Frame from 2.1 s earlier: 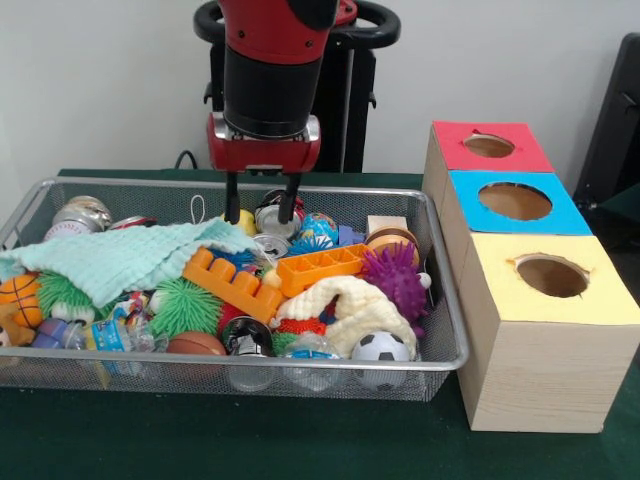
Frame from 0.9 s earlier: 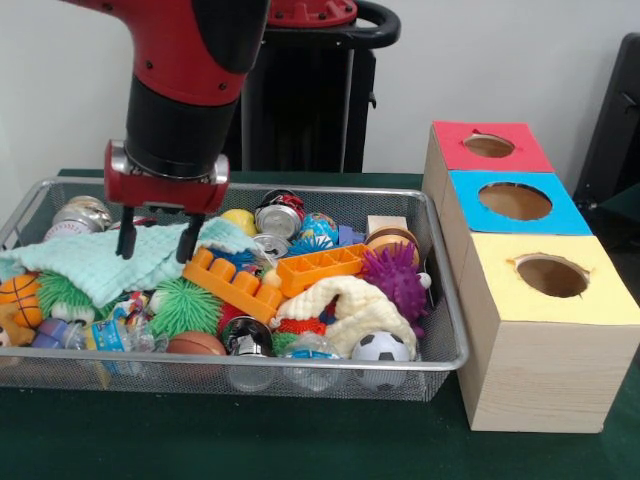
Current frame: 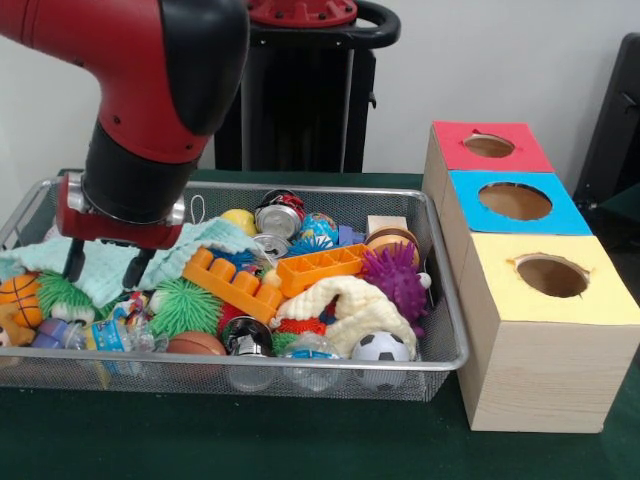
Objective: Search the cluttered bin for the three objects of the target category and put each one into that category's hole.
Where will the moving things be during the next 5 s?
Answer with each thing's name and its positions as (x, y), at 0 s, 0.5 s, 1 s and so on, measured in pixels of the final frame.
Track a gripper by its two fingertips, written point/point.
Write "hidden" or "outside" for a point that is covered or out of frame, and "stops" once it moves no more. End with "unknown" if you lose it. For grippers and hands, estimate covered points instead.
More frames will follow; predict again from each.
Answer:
mint green cloth: (122, 256) (122, 256) (122, 256) (122, 256) (124, 253) (127, 251) (128, 250) (128, 250) (130, 250) (150, 240) (194, 207)
green spiky ball: (74, 294) (74, 294) (74, 294) (74, 294) (76, 293) (77, 292) (78, 293) (78, 294) (79, 293) (97, 279) (154, 243)
gripper: (113, 284)/(69, 280) (101, 276)/(58, 272) (90, 269)/(48, 263) (59, 265)/(16, 259) (67, 265)/(27, 260) (93, 266)/(55, 262) (103, 269)/(65, 266) (86, 268)/(86, 268) (88, 267)/(88, 267) (151, 216)/(151, 216) (224, 151)/(224, 151)

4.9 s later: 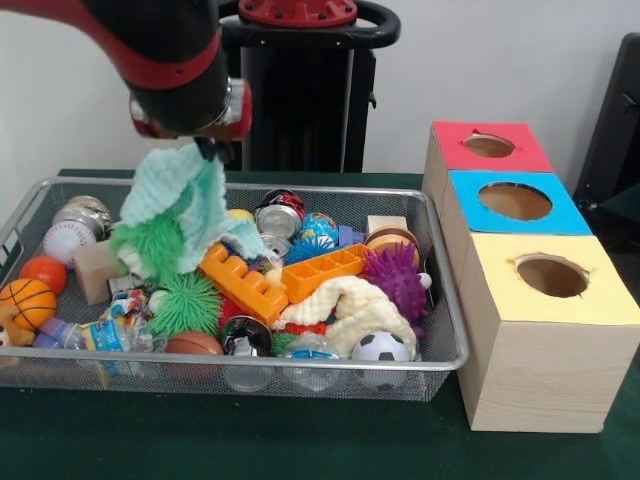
mint green cloth: (188, 206) (218, 211) (220, 226) (224, 223) stops
green spiky ball: (149, 246) (175, 232) (165, 243) (167, 235) stops
gripper: (222, 153)/(222, 153) (218, 165)/(218, 165) (203, 235)/(172, 234) (210, 241)/(171, 240) (184, 247)/(144, 245) (150, 267)/(108, 264) (138, 280)/(96, 277) (108, 290)/(66, 287) (108, 301)/(66, 300) (123, 302)/(82, 301) (122, 301)/(81, 300)

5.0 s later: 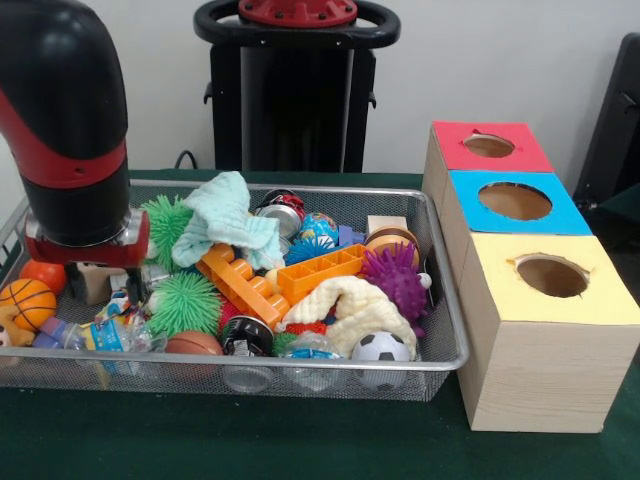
multicolored patterned cloth: (123, 311) (123, 311) (123, 310) (122, 309) (117, 309) (112, 311) (111, 308) (116, 299) (107, 256) (110, 177) (146, 153)
gripper: (122, 301)/(81, 300) (129, 303)/(90, 302) (136, 304)/(98, 303) (136, 305)/(99, 304) (131, 306)/(96, 305) (112, 307)/(112, 307) (110, 306)/(110, 306) (104, 289)/(104, 289) (82, 241)/(82, 241) (96, 168)/(96, 168) (129, 142)/(129, 142)

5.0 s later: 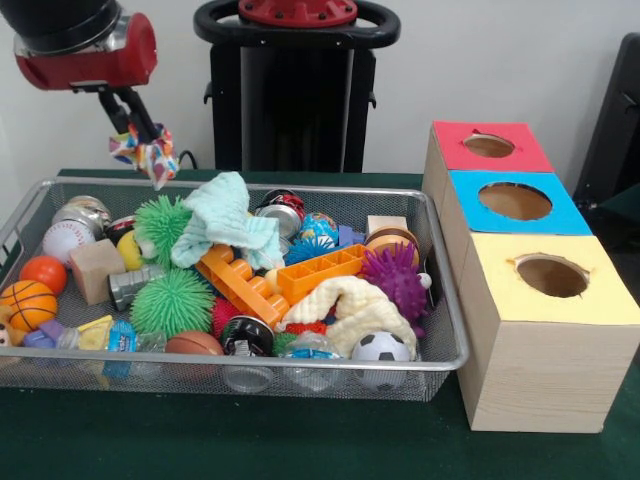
multicolored patterned cloth: (146, 153) (205, 146) (247, 167) (297, 178) (340, 181) (384, 180) (426, 169) (445, 186) (476, 219) (518, 253) (536, 253)
gripper: (143, 138)/(143, 138) (202, 142)/(202, 142) (234, 161)/(234, 161) (292, 168)/(292, 168) (332, 171)/(332, 171) (378, 167)/(378, 167) (416, 157)/(416, 157) (435, 178)/(435, 178) (471, 237)/(471, 237) (512, 257)/(512, 257) (518, 241)/(518, 241)

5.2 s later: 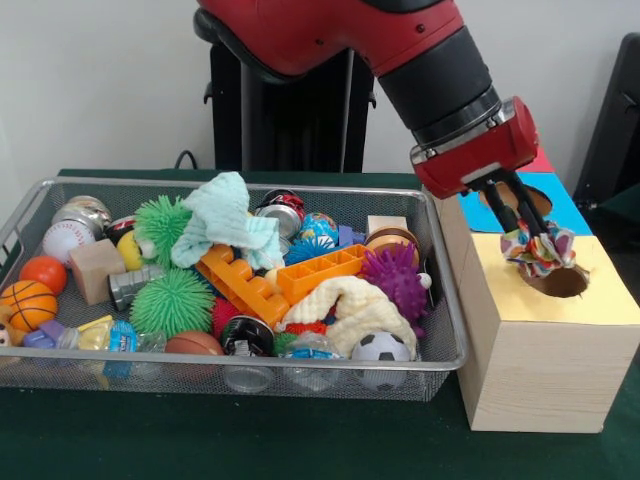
multicolored patterned cloth: (538, 249) (559, 236) (571, 230) (573, 230) (573, 229) (569, 231) (567, 241) (567, 244) (566, 245) (564, 253) (562, 257)
gripper: (528, 237)/(528, 237) (553, 222)/(553, 222) (556, 220)/(556, 220) (557, 226)/(557, 226) (553, 227)/(553, 227) (550, 232)/(550, 232) (549, 238)/(549, 238) (549, 239)/(549, 239) (549, 239)/(549, 239) (546, 245)/(546, 245) (545, 248)/(545, 248)

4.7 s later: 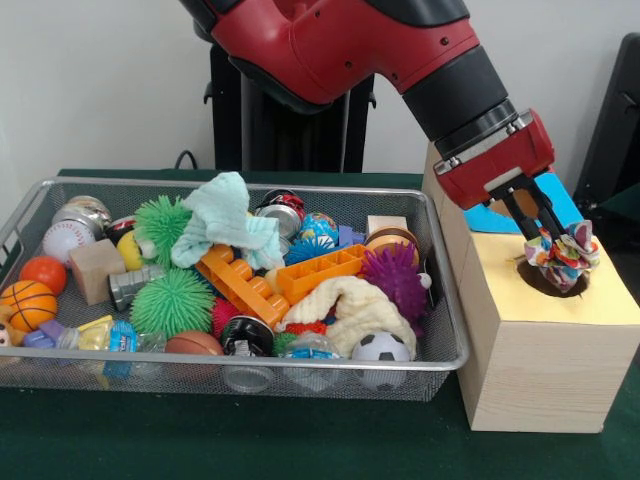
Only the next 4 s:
multicolored patterned cloth: (563, 256) (561, 258) (561, 258) (558, 275) (542, 292) stops
gripper: (545, 247)/(545, 247) (545, 248)/(545, 248) (545, 248)/(545, 248) (565, 237)/(525, 258) (563, 239)/(523, 259) (559, 237)/(520, 257) (533, 222)/(495, 239) (477, 196)/(438, 208) (389, 187)/(346, 195)

